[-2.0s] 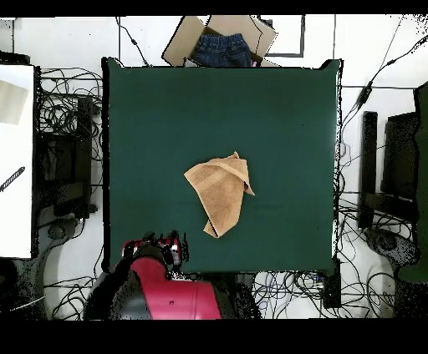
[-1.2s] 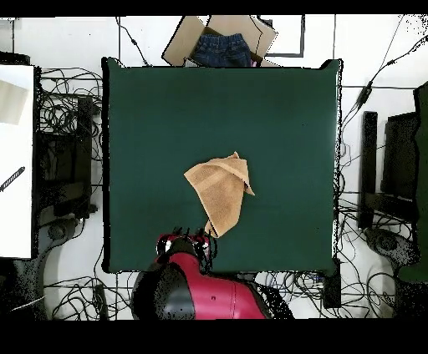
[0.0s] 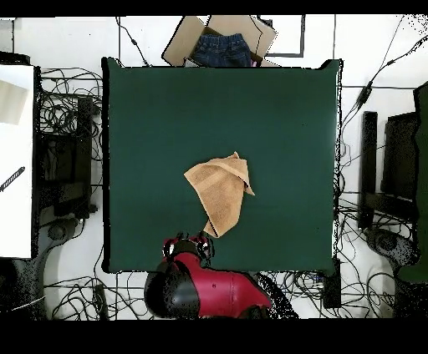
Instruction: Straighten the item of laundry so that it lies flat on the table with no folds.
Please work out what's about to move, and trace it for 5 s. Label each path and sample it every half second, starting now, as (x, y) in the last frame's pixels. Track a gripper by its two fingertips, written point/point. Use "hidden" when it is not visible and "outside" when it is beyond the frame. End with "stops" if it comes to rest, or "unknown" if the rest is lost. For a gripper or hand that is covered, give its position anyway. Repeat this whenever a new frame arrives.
gripper: (184, 234)/(198, 232) (183, 236)/(197, 234) (183, 234)/(196, 232) (189, 222)/(202, 220) (192, 217)/(205, 215) (190, 217)/(203, 215) (191, 212)/(204, 210) (192, 208)/(205, 206) (195, 202)/(207, 200) stops

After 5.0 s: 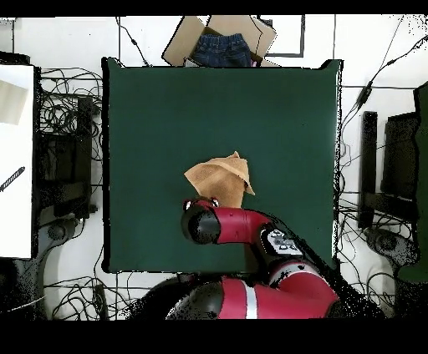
gripper: (195, 201)/(207, 199) (196, 190)/(209, 188) (199, 167)/(211, 166) (202, 158)/(215, 157) (203, 157)/(215, 156) (200, 162)/(212, 159) (178, 172)/(190, 168) (174, 177)/(185, 173) (195, 170)/(207, 166) (205, 164)/(217, 161) (197, 165)/(210, 162)

